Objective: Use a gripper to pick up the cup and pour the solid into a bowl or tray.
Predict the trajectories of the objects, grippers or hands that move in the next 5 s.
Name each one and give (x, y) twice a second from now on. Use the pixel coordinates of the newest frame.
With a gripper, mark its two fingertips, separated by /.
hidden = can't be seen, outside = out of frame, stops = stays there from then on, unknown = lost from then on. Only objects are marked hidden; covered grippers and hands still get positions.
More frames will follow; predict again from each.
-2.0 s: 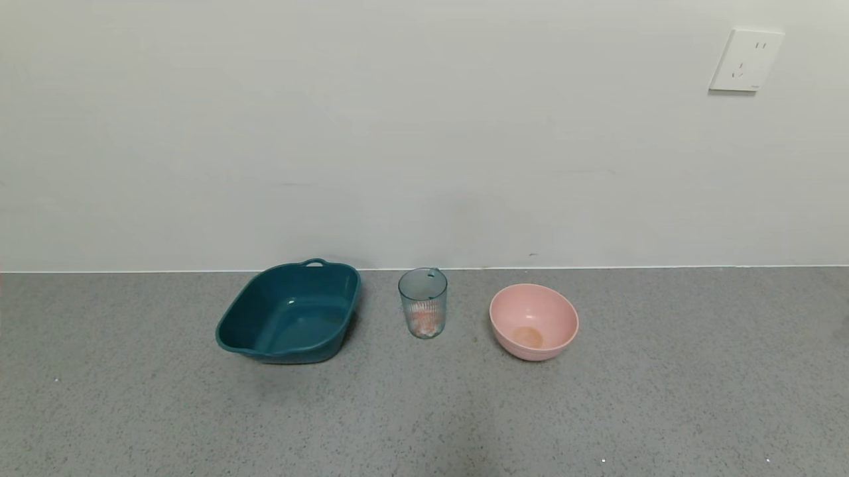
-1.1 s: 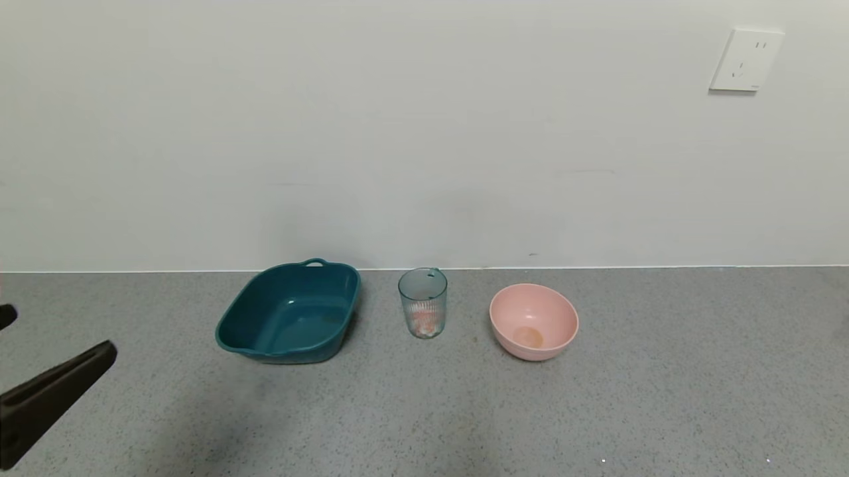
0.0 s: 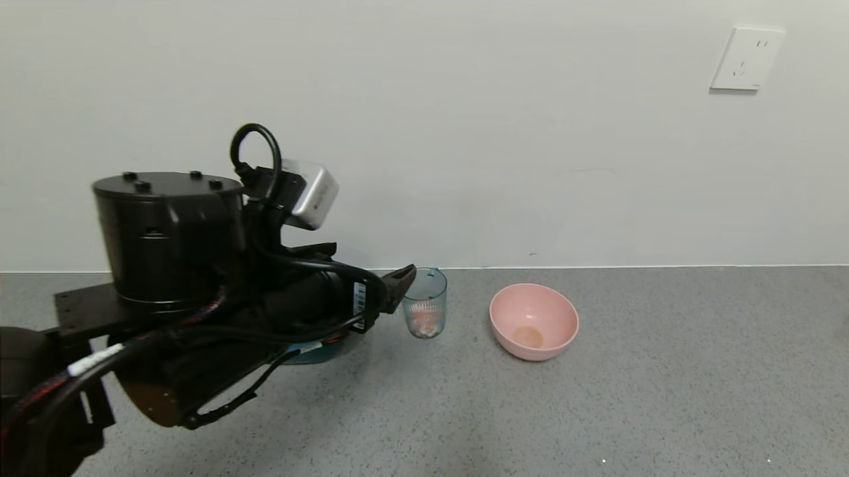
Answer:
translucent ribbed cup: (423, 303) (423, 303) (423, 303) (423, 303) (423, 303) hidden hidden hidden hidden (411, 278) (397, 256)
small orange and white pieces: (424, 321) hidden hidden hidden hidden hidden hidden hidden hidden (413, 302) (398, 281)
robot's left gripper: (318, 245)/(396, 265) (363, 279)/(434, 291) (380, 302)/(444, 311) (389, 308)/(450, 317) (389, 303)/(445, 310) (392, 300)/(443, 306) (397, 297)/(447, 302) (399, 297)/(446, 303) (402, 297)/(441, 301) (392, 284)/(432, 288) (374, 249)/(417, 251)

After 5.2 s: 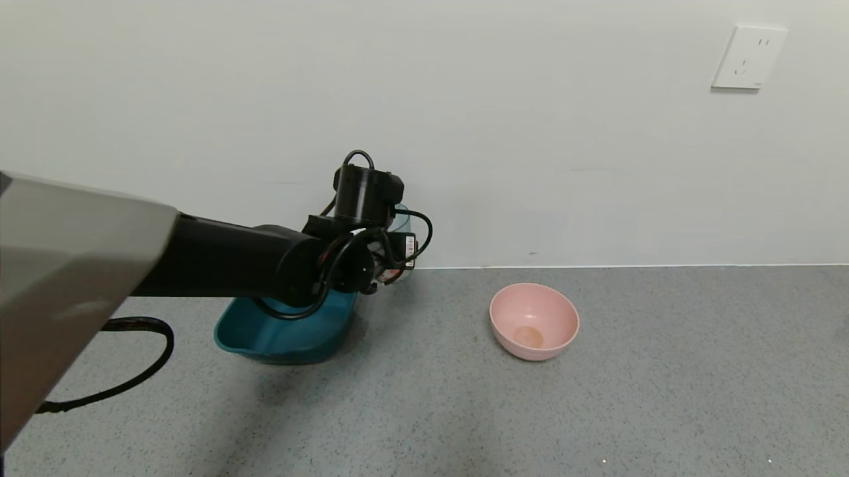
translucent ribbed cup: (389, 242) (321, 220) (249, 218) (221, 237) (218, 247) (225, 258) (230, 265) (222, 268) stops
small orange and white pieces: (390, 268) (322, 245) (245, 244) (212, 260) hidden hidden hidden hidden (297, 319) (306, 327) (310, 330)
robot's left gripper: (362, 239)/(407, 241) (292, 215)/(341, 216) (211, 203)/(265, 215) (188, 219)/(237, 245) (188, 233)/(222, 272) (207, 237)/(222, 282) (231, 243)/(228, 288) (228, 240)/(210, 286) (237, 240)/(208, 284) (243, 245)/(210, 286) (244, 244)/(209, 286)

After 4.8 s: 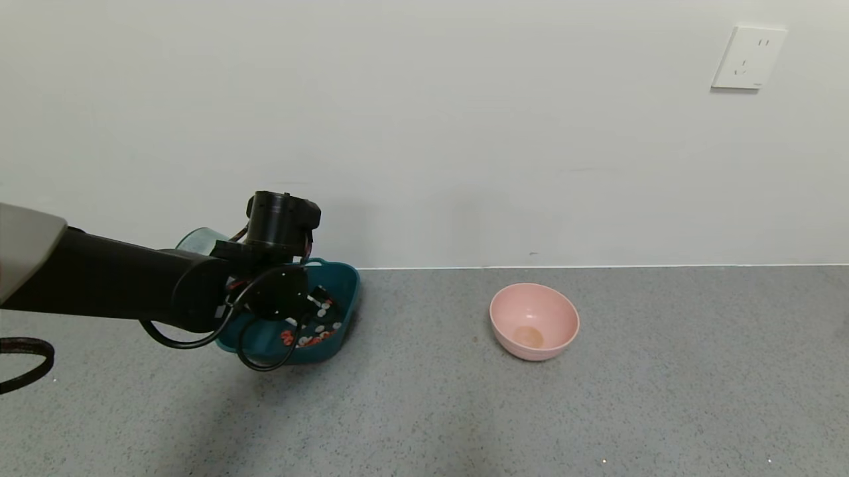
translucent ribbed cup: (220, 268) (222, 269) (219, 268) (251, 284) (271, 294) (284, 279) (281, 269) (299, 277) (336, 295) (373, 313) (380, 328)
robot's left gripper: (242, 243)/(208, 285) (245, 244)/(209, 286) (240, 242)/(209, 286) (239, 257)/(238, 306) (262, 276)/(289, 316) (268, 269)/(312, 294) (255, 257)/(305, 278) (238, 258)/(293, 272) (270, 273)/(326, 283) (345, 311)/(396, 324) (370, 330)/(414, 343)

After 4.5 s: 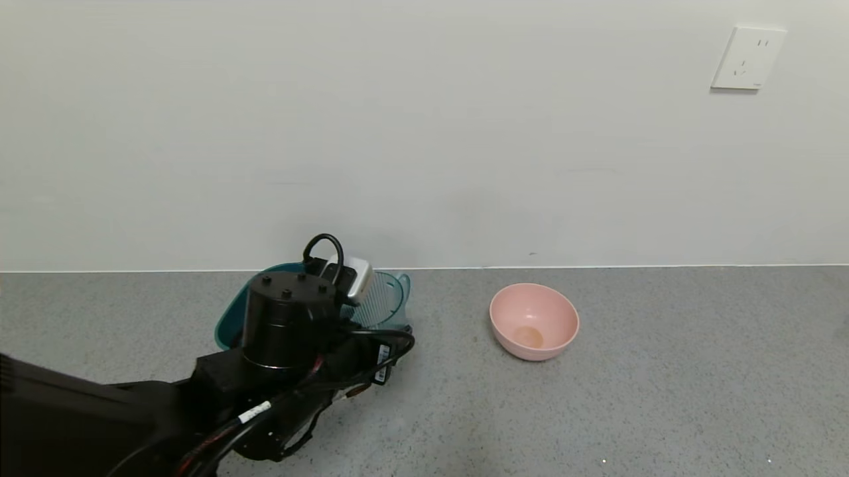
translucent ribbed cup: (375, 314) (380, 329) (385, 344) stops
robot's left gripper: (349, 312)/(399, 326) (369, 331)/(413, 344) (366, 337)/(409, 348) (363, 337)/(412, 349) (360, 335)/(414, 348) (343, 332)/(403, 348) (304, 334)/(372, 352) (242, 348)/(323, 367) (176, 355)/(266, 368) (53, 407)/(155, 406) outside/(37, 471)

